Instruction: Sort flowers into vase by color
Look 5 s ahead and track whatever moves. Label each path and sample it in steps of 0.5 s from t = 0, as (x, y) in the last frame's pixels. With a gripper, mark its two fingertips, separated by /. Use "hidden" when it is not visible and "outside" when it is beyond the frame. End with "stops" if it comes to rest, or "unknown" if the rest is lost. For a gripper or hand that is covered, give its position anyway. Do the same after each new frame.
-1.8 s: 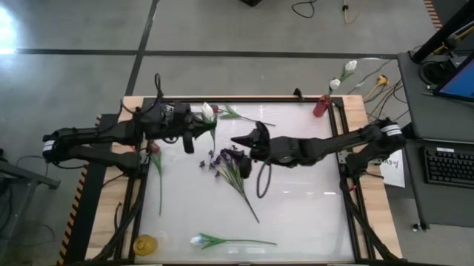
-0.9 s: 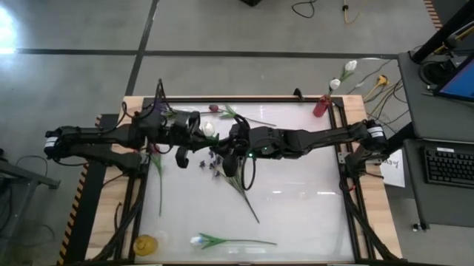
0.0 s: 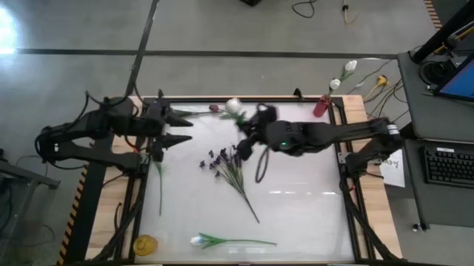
white tulip: (238, 124) (314, 97) (322, 99) (330, 100) (329, 87) (347, 72) (345, 71) (344, 69) (343, 72) (341, 76) (333, 86)
robot's left gripper: (193, 126)/(192, 137) (198, 129)/(198, 139) (222, 117)/(224, 127) (256, 96)/(258, 106) (278, 101)/(279, 111) (276, 99)/(276, 110) (273, 99)/(273, 110) (271, 96)/(271, 107) (269, 97)/(269, 108) stops
robot's right gripper: (237, 123)/(237, 123) (309, 94)/(309, 94) (333, 92)/(334, 92) (325, 102)/(326, 102) (325, 84)/(325, 84) (346, 69)/(346, 69) (342, 66)/(342, 66) (344, 66)/(344, 66) (341, 69)/(342, 69) (341, 72)/(342, 72) (337, 76)/(342, 76)

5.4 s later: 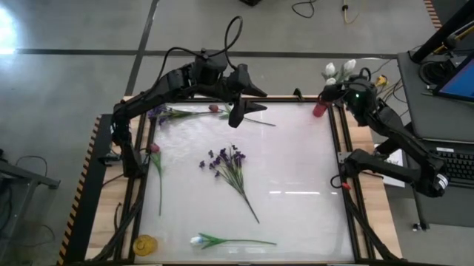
robot's left gripper: (266, 96)/(265, 108) (265, 97)/(265, 109) (263, 97)/(262, 108) (257, 101)/(256, 112) (254, 113)/(253, 124) (231, 141)/(230, 151) (208, 166)/(206, 175) (206, 184)/(203, 195) (201, 197)/(198, 208) (206, 195)/(206, 205) (206, 194)/(206, 204)
robot's right gripper: (334, 81)/(342, 81) (333, 83)/(343, 83) (336, 87)/(346, 87) (332, 89)/(340, 89) (324, 100)/(327, 97) (309, 108)/(310, 104) (278, 120)/(279, 115) (244, 172)/(245, 163) (223, 234)/(223, 221) (222, 255)/(222, 243) (219, 250)/(218, 240)

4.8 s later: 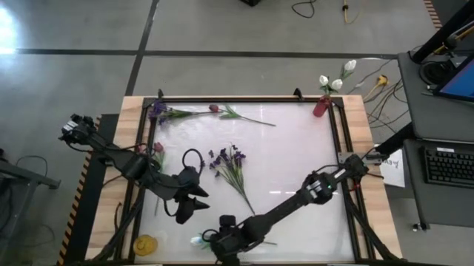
white tulip: (226, 241) (224, 242) (225, 242) (225, 242) (228, 234) (238, 196) (248, 148) (282, 115) (319, 98) (342, 88) (361, 78)
robot's left gripper: (208, 197)/(208, 206) (202, 192)/(203, 202) (202, 191)/(203, 201) (203, 189)/(204, 199) (202, 182)/(202, 193) (197, 176)/(197, 186) (195, 171)/(195, 183) (184, 159)/(183, 170) (194, 147)/(195, 158) (242, 123)/(242, 130) (258, 111)/(257, 115)
robot's right gripper: (220, 253)/(219, 241) (217, 247)/(216, 240) (216, 244)/(215, 237) (219, 246)/(218, 240) (216, 244)/(216, 244) (225, 201)/(225, 201) (238, 148)/(239, 148) (277, 107)/(277, 107) (318, 93)/(318, 93) (327, 79)/(327, 79) (354, 69)/(354, 69)

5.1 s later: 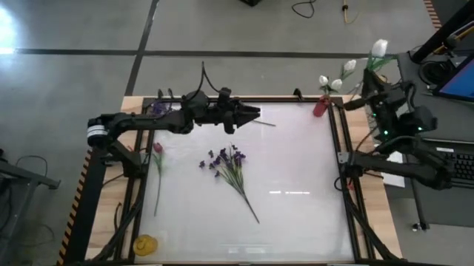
white tulip: (365, 76) (358, 68) (358, 75) (345, 79) (335, 84) (327, 90) (306, 95) (301, 97) (298, 99) (294, 104) (300, 102)
robot's left gripper: (260, 110)/(260, 114) (272, 105)/(270, 110) (270, 109)/(268, 114) (271, 108)/(272, 113) (302, 99)/(304, 107) (307, 104)/(309, 112) (306, 103)/(308, 109) (306, 105)/(306, 106) (295, 108)/(295, 108) (293, 113)/(293, 113) (286, 111)/(287, 113)
robot's right gripper: (350, 68)/(350, 68) (343, 60)/(343, 60) (351, 63)/(351, 63) (345, 68)/(346, 68) (324, 77)/(324, 77) (316, 85)/(316, 85) (299, 92)/(299, 92) (299, 91)/(299, 91) (297, 94)/(298, 91) (295, 94)/(295, 91) (299, 93)/(299, 93)

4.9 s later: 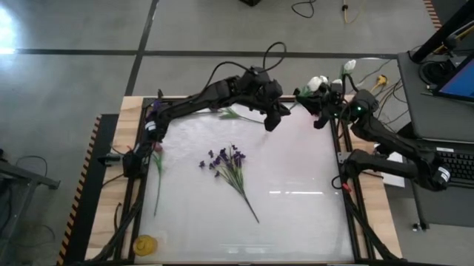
white tulip: (293, 104) (327, 93) (334, 91) (342, 90) (345, 89) (342, 90) (338, 92) (335, 94) (335, 95) (333, 97) (332, 100)
robot's left gripper: (289, 112)/(289, 113) (279, 106)/(281, 113) stops
robot's right gripper: (295, 96)/(295, 96) (326, 86)/(326, 85) (345, 89)/(345, 89) (351, 82)/(351, 82) (344, 77)/(344, 77) (341, 80)/(341, 80) (337, 81)/(338, 81) (332, 83)/(332, 83) (333, 86)/(333, 86) (331, 90)/(332, 90) (328, 89)/(334, 88)

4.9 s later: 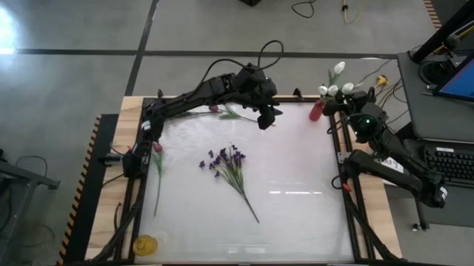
robot's left gripper: (279, 105)/(281, 113) (278, 104)/(281, 112) (279, 107)/(281, 115) (279, 109)/(280, 117) (278, 110)/(280, 117) (278, 110)/(280, 117) (278, 109)/(280, 117) (277, 110)/(279, 118) (266, 124)/(267, 131) (255, 143)/(256, 151) (245, 155)/(245, 164)
robot's right gripper: (330, 89)/(335, 88) (326, 95)/(335, 93) (322, 98)/(331, 96) (318, 100)/(327, 98) (321, 101)/(330, 99) (326, 100)/(335, 97) (324, 99)/(330, 97) (324, 102)/(327, 102) (314, 112)/(318, 110) (304, 125)/(305, 123) (297, 135)/(298, 132)

